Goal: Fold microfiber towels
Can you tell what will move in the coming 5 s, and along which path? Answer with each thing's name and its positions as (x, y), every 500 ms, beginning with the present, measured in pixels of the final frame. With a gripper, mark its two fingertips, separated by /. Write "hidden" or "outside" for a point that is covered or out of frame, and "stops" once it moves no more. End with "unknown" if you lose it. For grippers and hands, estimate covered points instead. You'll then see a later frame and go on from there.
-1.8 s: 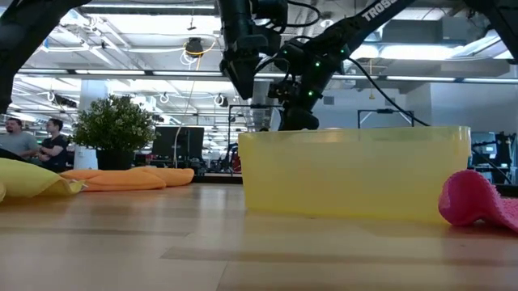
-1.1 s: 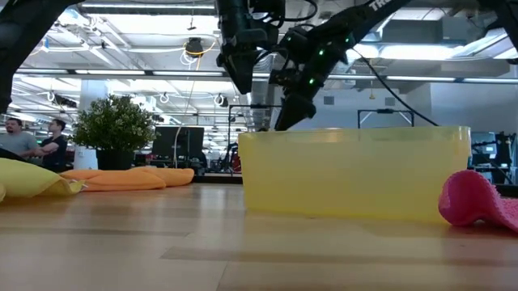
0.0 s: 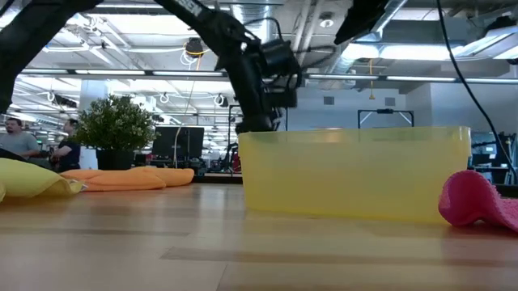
folded orange microfiber towel: hidden hidden hidden (274, 174) (290, 160) (305, 143) (313, 137) (316, 137) (316, 145) (324, 144) (326, 149)
robot's left gripper: (278, 160)/(276, 163) (276, 175)/(274, 180) (268, 180)/(267, 184) (256, 182)/(256, 182) (282, 139)/(282, 139) (301, 104)/(301, 104) (304, 95)/(304, 95) (306, 99)/(306, 99) (317, 114)/(317, 114) (325, 110)/(325, 110) (337, 95)/(337, 95)
robot's right gripper: (337, 38)/(335, 45) (336, 40)/(334, 46) (336, 40)/(334, 46) (336, 40)/(334, 46) (336, 40)/(334, 46) (335, 39)/(334, 45) (336, 39)/(334, 45) (338, 40)/(335, 46) (340, 42)/(337, 48) (357, 24)/(352, 34) (371, 20)/(367, 29)

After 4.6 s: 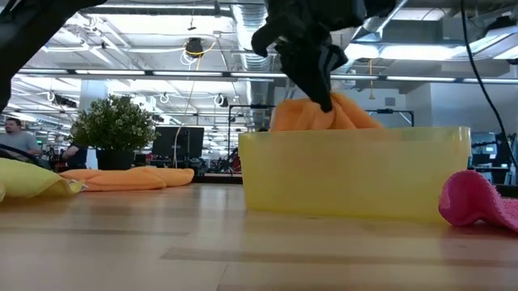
translucent yellow plastic bin: (355, 173) (355, 173) (355, 173) (355, 173) (355, 173) (355, 173) (355, 173) (355, 173) (355, 173) (355, 173) (336, 172)
folded orange microfiber towel: (325, 144) (327, 150) (328, 156) (329, 161) (329, 164) (330, 166) (332, 169) (335, 172) (335, 172) (335, 172) (320, 172)
robot's left gripper: (329, 105)/(329, 105) (335, 96)/(335, 96) (330, 101)/(326, 100) (308, 110)/(294, 107) (315, 74)/(308, 63) (326, 126)/(316, 117) (317, 139)/(307, 130) (296, 43)/(293, 34) (255, 2)/outside outside outside
robot's right gripper: (361, 17)/(356, 28) (371, 19)/(368, 29) (371, 19)/(367, 29) (371, 19)/(367, 29) (377, 14)/(370, 27) (377, 15)/(370, 27) (376, 15)/(370, 27) (374, 23)/(364, 36) (349, 95)/(336, 105) (322, 150)/(310, 154) (300, 168)/(294, 168)

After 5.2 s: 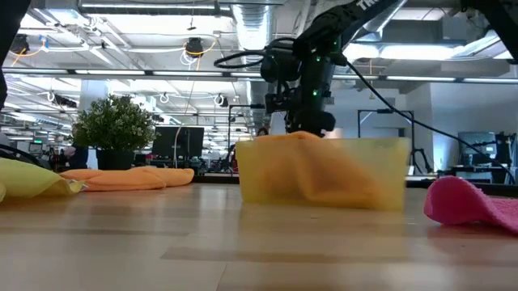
translucent yellow plastic bin: (324, 172) (318, 172) (312, 172) (311, 172) (313, 172) (316, 172) (319, 172) stops
folded orange microfiber towel: (310, 172) (306, 172) (301, 172) (300, 172) (299, 173) (297, 174) (295, 175) (298, 176) stops
robot's left gripper: outside (235, 3)/outside (214, 75)/(219, 72) (261, 130)/(269, 122) (245, 149)/(252, 144) (235, 151)/(240, 150) (233, 152)/(237, 153) (228, 154)/(230, 156) (235, 143)/(235, 148) (238, 106)/(240, 105) (221, 55)/(225, 51)
robot's right gripper: (295, 168)/(292, 165) (305, 116)/(305, 116) (350, 115)/(353, 116) (354, 142)/(357, 144) (363, 148)/(364, 150) (361, 147)/(362, 150) (366, 140)/(363, 144) (370, 129)/(360, 135) (370, 128)/(361, 134) (374, 138)/(364, 146) (393, 152)/(377, 159)

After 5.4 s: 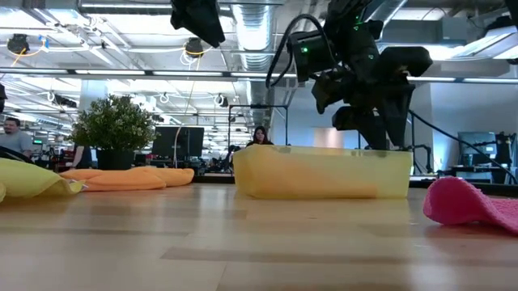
orange microfiber towel with tag: (126, 179) (126, 179) (126, 179) (126, 179) (126, 179) (126, 179) (119, 171) (126, 140) (139, 132) (148, 127) (157, 122)
robot's left gripper: (218, 47)/(223, 42) (219, 44)/(223, 38) (154, 71)/(163, 68) (70, 115)/(81, 117) (47, 165)/(57, 169) (36, 185)/(43, 191) (61, 161)/(61, 161) (119, 61)/(119, 61) (148, 31)/(148, 31) (158, 35)/(158, 35) outside
robot's right gripper: (400, 145)/(383, 157) (388, 136)/(373, 154) (376, 88)/(363, 106) (356, 26)/(348, 47) (345, 22)/(338, 42) (344, 21)/(337, 42) (339, 29)/(333, 49) (257, 52)/(251, 60) (201, 69)/(197, 75) (175, 59)/(173, 67) (177, 59)/(174, 66)

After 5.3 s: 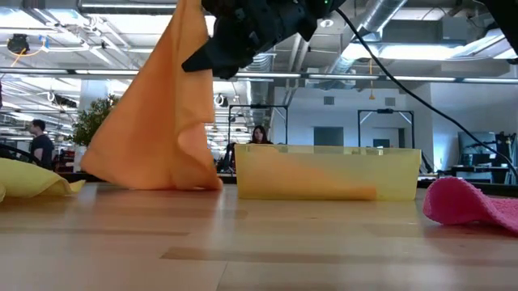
orange microfiber towel with tag: (162, 119) (169, 115) (175, 109) (178, 99) (192, 92) (209, 84) (210, 82) (194, 90) (172, 96) (168, 100) (168, 99)
robot's left gripper: outside outside outside outside outside outside outside outside (80, 21)/(80, 21) (109, 31)/(109, 31) (112, 25)/(112, 25)
robot's right gripper: (183, 68)/(180, 74) (193, 79)/(190, 86) (210, 92)/(206, 97) (226, 72)/(226, 72) (261, 43)/(261, 44) (283, 16)/(282, 16) outside outside (226, 16)/(226, 17) (216, 35)/(216, 35) (212, 40)/(212, 40)

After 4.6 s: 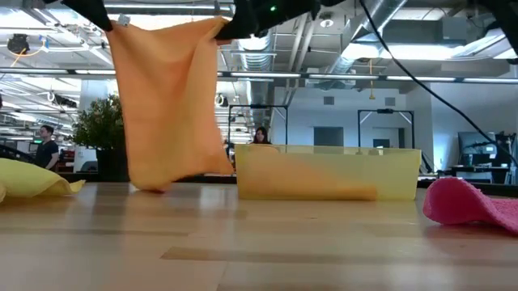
orange microfiber towel with tag: (168, 100) (168, 99) (158, 107) (135, 105) (119, 98) (102, 118) (105, 140) (115, 147) (124, 154) (133, 160) (138, 162)
robot's left gripper: (110, 33)/(110, 33) (114, 26)/(114, 26) (85, 32)/(85, 32) (27, 39)/(27, 39) outside outside outside (33, 107)/(33, 107) (54, 119)/(54, 119) (72, 129)/(72, 129) (91, 128)/(91, 128)
robot's right gripper: (214, 38)/(214, 38) (214, 42)/(214, 42) (221, 50)/(221, 51) (212, 46)/(212, 46) (206, 18)/(206, 19) (208, 86)/(208, 87) (209, 115)/(209, 115) (211, 127)/(211, 128) (214, 132)/(215, 132) stops

